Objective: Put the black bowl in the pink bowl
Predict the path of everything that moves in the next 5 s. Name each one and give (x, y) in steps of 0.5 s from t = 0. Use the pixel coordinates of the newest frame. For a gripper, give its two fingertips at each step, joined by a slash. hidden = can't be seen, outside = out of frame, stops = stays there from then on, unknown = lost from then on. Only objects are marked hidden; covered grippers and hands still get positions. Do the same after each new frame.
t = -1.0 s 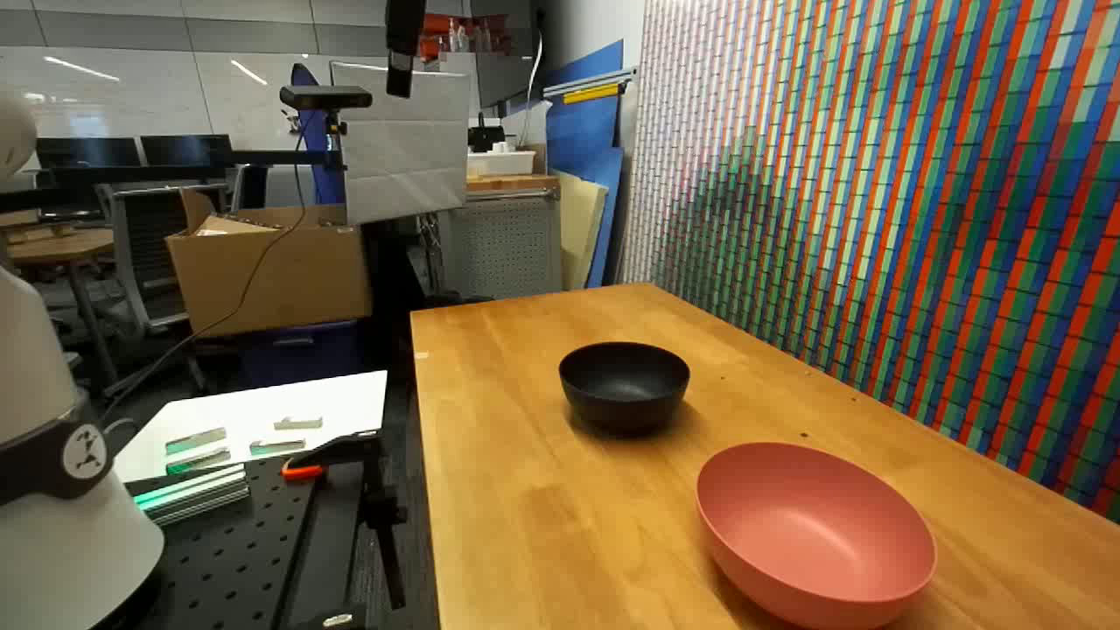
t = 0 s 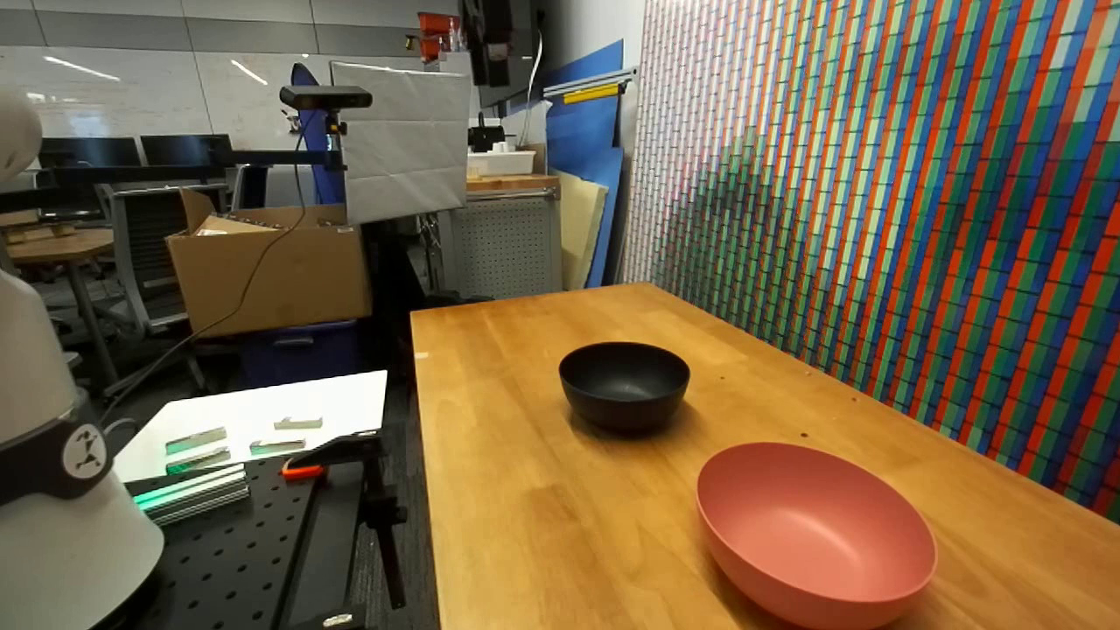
black bowl: (625, 385) (625, 385) (625, 385) (625, 385) (625, 385) (625, 385) (625, 385) (625, 385) (623, 389) (669, 360) (747, 343)
gripper: (502, 86)/(486, 86) (605, 152)/(582, 148) (603, 261)/(582, 253) (612, 271)/(590, 264) (619, 294)/(598, 289) (583, 346)/(564, 338) (582, 384)/(565, 376) (588, 391)/(582, 388) (604, 379)/(603, 379) (644, 353)/(642, 352) (719, 332)/(717, 332)

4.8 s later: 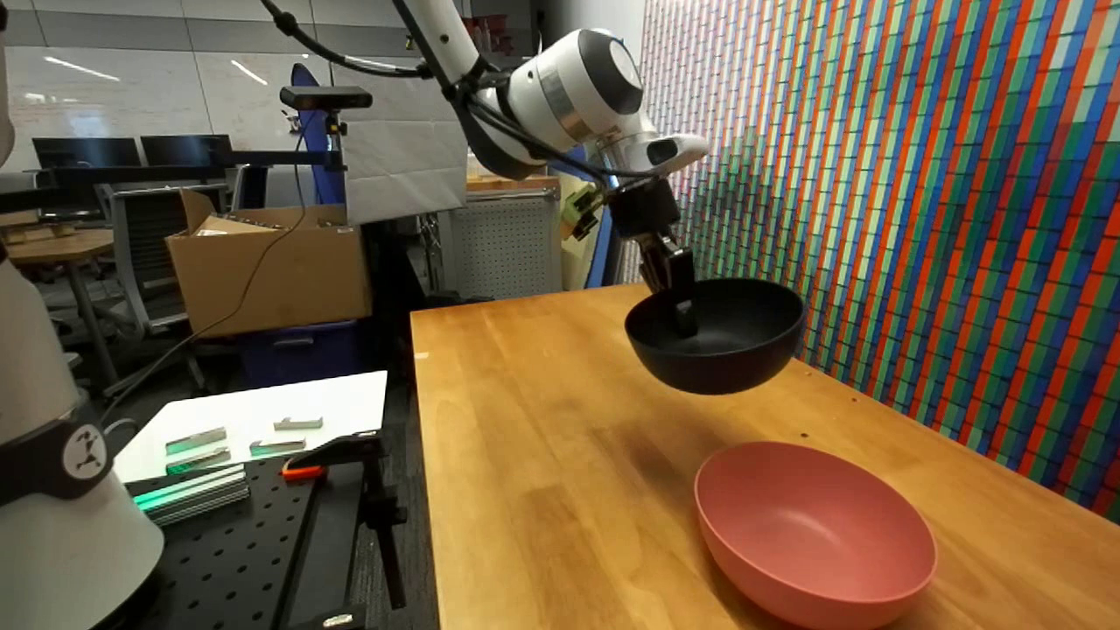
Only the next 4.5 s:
black bowl: (716, 334) (793, 357) (793, 398) (793, 431) (796, 451) (808, 484) (814, 497) stops
gripper: (689, 332)/(687, 332) (759, 351)/(756, 351) (774, 392)/(772, 391) (763, 411)/(761, 409) (776, 414)/(774, 412) (782, 418)/(768, 406) (797, 381)/(772, 367) (764, 235)/(727, 237) (684, 175)/(647, 166) (684, 162)/(645, 159)

